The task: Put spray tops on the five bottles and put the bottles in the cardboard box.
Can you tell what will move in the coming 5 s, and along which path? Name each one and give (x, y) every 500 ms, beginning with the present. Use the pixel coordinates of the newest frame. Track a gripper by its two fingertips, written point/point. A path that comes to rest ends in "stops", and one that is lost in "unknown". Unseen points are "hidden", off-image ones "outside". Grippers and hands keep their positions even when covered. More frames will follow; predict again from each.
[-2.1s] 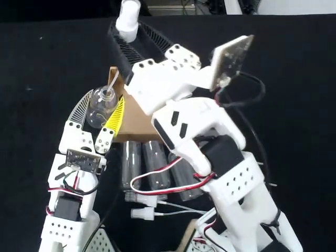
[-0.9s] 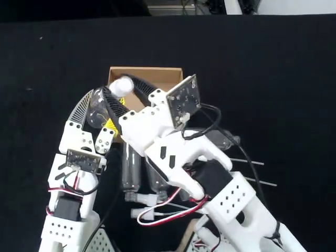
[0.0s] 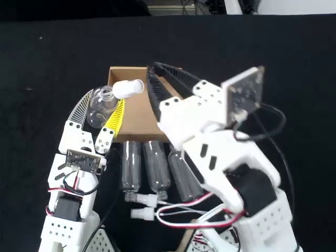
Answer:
clear plastic bottle: (102, 107) (102, 107) (102, 107) (102, 107) (102, 107) (92, 98) (99, 81) (107, 77) (113, 76) (115, 76) (116, 78)
white spray top: (127, 89) (113, 90) (113, 90) (113, 90) (113, 90) (72, 81) (84, 52) (98, 47) (107, 48) (110, 49) (112, 52)
left gripper: (93, 90)/(123, 96) (93, 90)/(123, 96) (93, 90)/(123, 96) (93, 90)/(123, 96) (93, 90)/(123, 96) (68, 88)/(102, 83) (81, 65)/(110, 63) (93, 60)/(119, 58) (101, 61)/(125, 59) (104, 61)/(127, 60) (105, 62)/(129, 61)
right gripper: (149, 67)/(155, 63) (122, 90)/(128, 87) (149, 94)/(154, 91) (176, 97)/(181, 95) (202, 100)/(207, 99) (201, 107)/(205, 105) (211, 105)/(215, 104) stops

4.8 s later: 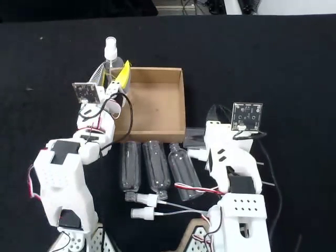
clear plastic bottle: (116, 77) (118, 80) (118, 78) (119, 77) (120, 77) (121, 78) (121, 78) (121, 79) (122, 83) stops
white spray top: (111, 49) (114, 55) (116, 53) (117, 50) (117, 51) (119, 54) (119, 54) (119, 55) (121, 63) (121, 64) (121, 66)
left gripper: (104, 62)/(128, 60) (107, 62)/(130, 62) (108, 61)/(131, 61) (109, 60)/(132, 60) (109, 61)/(132, 61) (110, 64)/(135, 64) (110, 65)/(135, 65) (110, 65)/(137, 66) (111, 66)/(144, 69) (110, 71)/(142, 73) (109, 77)/(141, 76)

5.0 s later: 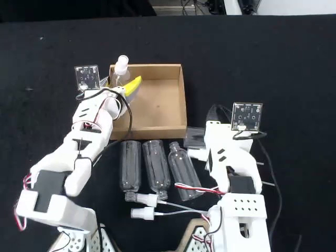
white spray top: (121, 66) (121, 66) (121, 66) (121, 66) (120, 66) (120, 66) (121, 64) (121, 61) (120, 58) stops
left gripper: (109, 77)/(141, 76) (108, 87)/(133, 87) (107, 98)/(124, 98) (107, 107)/(118, 107) (112, 111)/(121, 111) (114, 111)/(122, 111) (115, 107)/(123, 107) (117, 101)/(125, 101) (119, 97)/(126, 96) (117, 96)/(125, 96) (108, 99)/(117, 99)

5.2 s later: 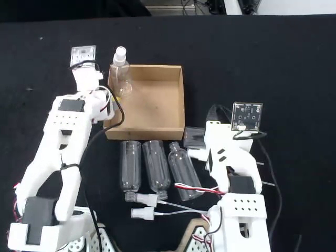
left gripper: (106, 100)/(118, 99) (104, 104)/(113, 103) (109, 110)/(120, 109) (111, 113)/(123, 112) (111, 115)/(122, 114) (110, 117)/(121, 116) (111, 119)/(124, 118) (102, 115)/(115, 112) (88, 115)/(102, 110) (90, 152)/(106, 148) (113, 167)/(139, 168)

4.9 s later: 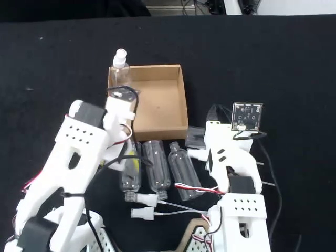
clear plastic bottle: (131, 169) (131, 169) (131, 169) (126, 169) (109, 169) (82, 169) (77, 168) (64, 164) (51, 163) (44, 166) (45, 165)
left gripper: (112, 167)/(139, 168) (113, 167)/(141, 167) (114, 167)/(144, 166) (105, 171)/(141, 167) (77, 178)/(124, 167) (60, 174)/(111, 165) (57, 171)/(102, 165) (46, 165)/(81, 155) (35, 163)/(62, 146) (22, 169)/(54, 141) (11, 169)/(55, 141)

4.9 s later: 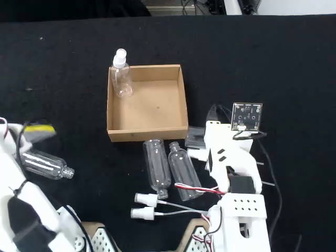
clear plastic bottle: (45, 165) (45, 165) (45, 165) (46, 160) (47, 155) (50, 171) (46, 178) (44, 178) (28, 182) (8, 186) hidden
left gripper: (10, 165)/(56, 131) (13, 181)/(54, 183) (32, 177)/(54, 172) (30, 170)/(50, 172) (28, 162)/(46, 173) (23, 177)/(50, 192) (22, 187)/(56, 192) (25, 187)/(66, 192) (16, 184)/(49, 184) (4, 182)/(24, 174) (5, 185)/(28, 178)

